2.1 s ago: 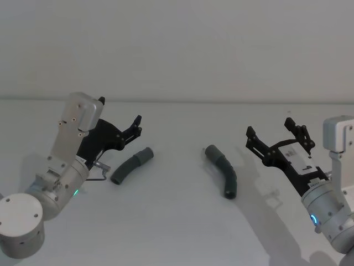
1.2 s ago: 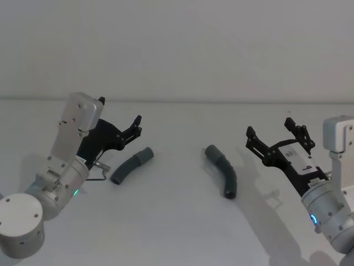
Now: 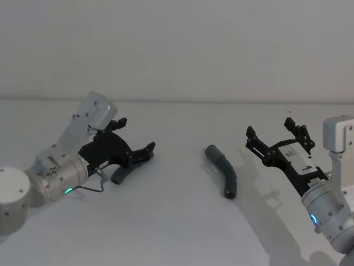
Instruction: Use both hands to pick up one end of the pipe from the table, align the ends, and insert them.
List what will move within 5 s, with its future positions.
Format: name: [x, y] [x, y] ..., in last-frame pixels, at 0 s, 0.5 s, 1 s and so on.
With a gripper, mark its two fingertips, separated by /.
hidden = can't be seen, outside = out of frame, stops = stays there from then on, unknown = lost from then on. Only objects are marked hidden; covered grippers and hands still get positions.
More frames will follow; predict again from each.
robot's left gripper: [126, 119]/[153, 144] [131, 127]/[154, 152] [130, 132]/[152, 155] [124, 139]/[146, 160] [127, 141]/[149, 162] [129, 143]/[152, 164] [130, 145]/[153, 165] [133, 148]/[151, 165] [138, 153]/[146, 160] stops
robot's right gripper: [250, 129]/[286, 120] [250, 129]/[286, 120] [250, 129]/[286, 120] [250, 129]/[286, 120] [250, 129]/[286, 120] [250, 129]/[286, 120] [250, 129]/[286, 120] [250, 129]/[286, 120] [250, 129]/[286, 120] [249, 130]/[286, 120] [235, 144]/[269, 129]

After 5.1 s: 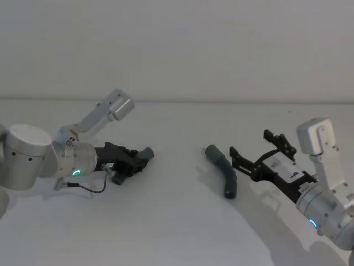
gray hose with white connector: [134, 164] [134, 164] [134, 164] [134, 164] [134, 164] [134, 164] [134, 164] [134, 164] [135, 164] [136, 162] [140, 151]
gray corrugated hose with socket: [224, 170] [224, 170] [224, 170] [224, 170] [224, 170] [224, 170] [224, 170] [223, 170] [222, 170] [222, 168] [225, 154]
robot's left gripper: [138, 153]/[146, 160] [138, 153]/[146, 160] [138, 153]/[146, 160] [138, 153]/[146, 160] [138, 153]/[146, 160] [138, 153]/[146, 160] [138, 153]/[146, 160] [138, 153]/[146, 160] [138, 153]/[146, 160] [139, 152]/[147, 159] [147, 137]/[153, 146]
robot's right gripper: [232, 149]/[265, 132] [220, 168]/[248, 148] [215, 164]/[242, 148] [211, 166]/[238, 151] [209, 170]/[237, 156] [207, 174]/[235, 160] [207, 176]/[234, 163] [213, 173]/[228, 166] [217, 172]/[225, 168] [216, 168]/[224, 164] [219, 152]/[227, 146]

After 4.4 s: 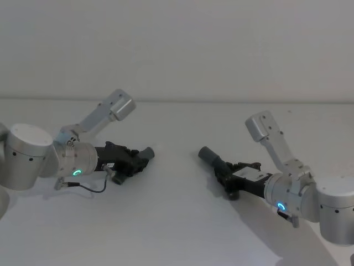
gray hose with white connector: [135, 164] [139, 153] [142, 142] [142, 136] [146, 140] [150, 147] [153, 151] [153, 152] [151, 152] [150, 154] [148, 156]
gray corrugated hose with socket: [222, 171] [224, 157] [226, 147] [225, 158] [223, 166] [220, 168] [218, 168] stops
robot's left gripper: [138, 153]/[146, 160] [145, 140]/[153, 149] [147, 132]/[153, 143] [145, 127]/[149, 138] [150, 132]/[152, 145] [155, 138]/[156, 152] [159, 142]/[159, 156] [158, 144]/[159, 158] [156, 144]/[157, 157] [155, 146]/[155, 159] [152, 148]/[153, 162]
robot's right gripper: [216, 170]/[225, 166] [218, 155]/[226, 150] [223, 148]/[230, 140] [224, 163]/[229, 153] [222, 172]/[226, 161] [219, 174]/[223, 163] stops

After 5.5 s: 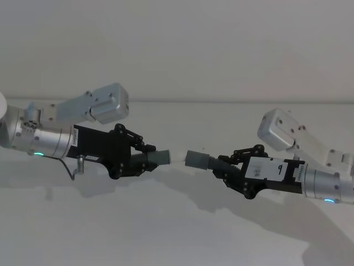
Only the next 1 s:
gray hose with white connector: [150, 158] [153, 163] [154, 165]
robot's left gripper: [155, 150]/[156, 164] [158, 155]/[158, 169] [160, 157]/[160, 171]

